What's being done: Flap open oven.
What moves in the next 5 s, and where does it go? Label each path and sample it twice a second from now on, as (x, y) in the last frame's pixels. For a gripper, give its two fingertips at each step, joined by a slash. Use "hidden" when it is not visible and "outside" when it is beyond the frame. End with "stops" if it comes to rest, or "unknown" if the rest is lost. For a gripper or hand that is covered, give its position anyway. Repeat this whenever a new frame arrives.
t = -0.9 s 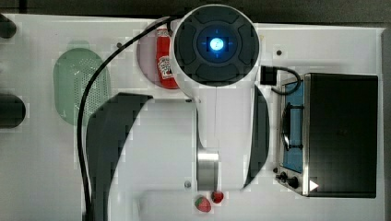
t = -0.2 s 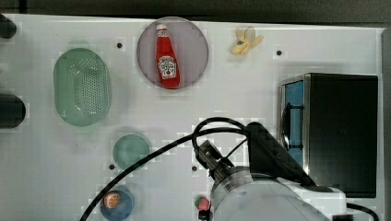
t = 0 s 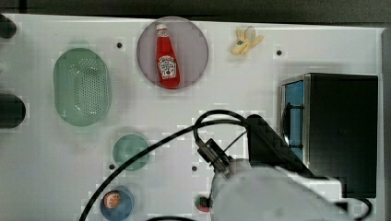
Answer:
blue oven door with black handle: (293, 126) (293, 126) (293, 126) (293, 126) (293, 126) (293, 126) (293, 126) (290, 126) (267, 125) (259, 125) (259, 125)
gripper: (238, 181)/(217, 156) (243, 170)/(233, 159) (276, 154)/(264, 146) (308, 129)/(296, 127) (312, 134)/(302, 132) (302, 136)/(292, 135) (300, 132)/(291, 132) (288, 127)/(278, 128) (253, 125)/(245, 126) (236, 129)/(230, 131) (235, 125)/(230, 126)

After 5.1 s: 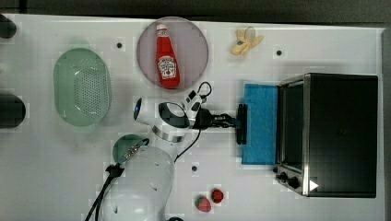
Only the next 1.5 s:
gripper: (234, 124)/(229, 125) (220, 113)/(214, 111) (206, 94)/(199, 89) (223, 95)/(216, 87)

